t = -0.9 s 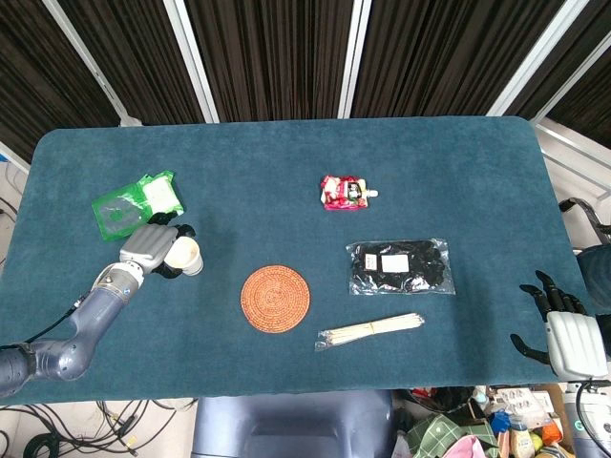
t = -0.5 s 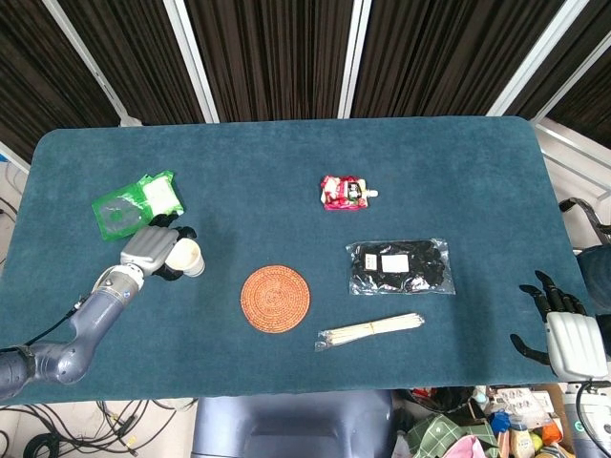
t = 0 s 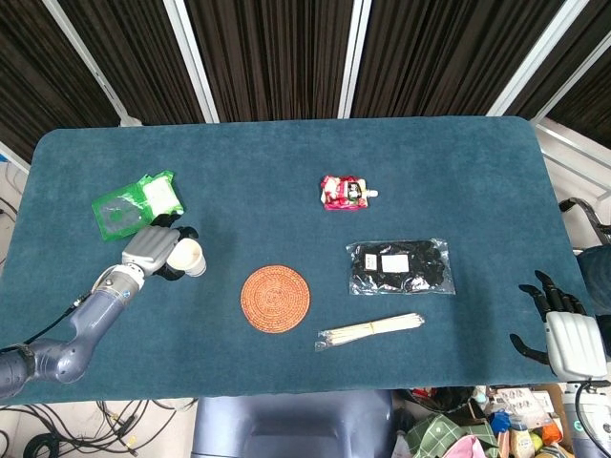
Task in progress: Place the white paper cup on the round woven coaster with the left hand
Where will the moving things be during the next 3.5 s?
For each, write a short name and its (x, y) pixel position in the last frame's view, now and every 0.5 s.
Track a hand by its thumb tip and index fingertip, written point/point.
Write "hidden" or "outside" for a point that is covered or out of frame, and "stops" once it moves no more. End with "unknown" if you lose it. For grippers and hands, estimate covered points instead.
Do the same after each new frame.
white paper cup: (187, 258) (202, 257) (236, 259) (275, 278) (277, 293) stops
left robot hand: (183, 274)/(198, 238) (196, 274)/(212, 237) (228, 276)/(247, 240) (268, 292)/(290, 259) (267, 309)/(293, 273) (261, 315)/(300, 260) (215, 284)/(242, 219) (93, 290)/(89, 214)

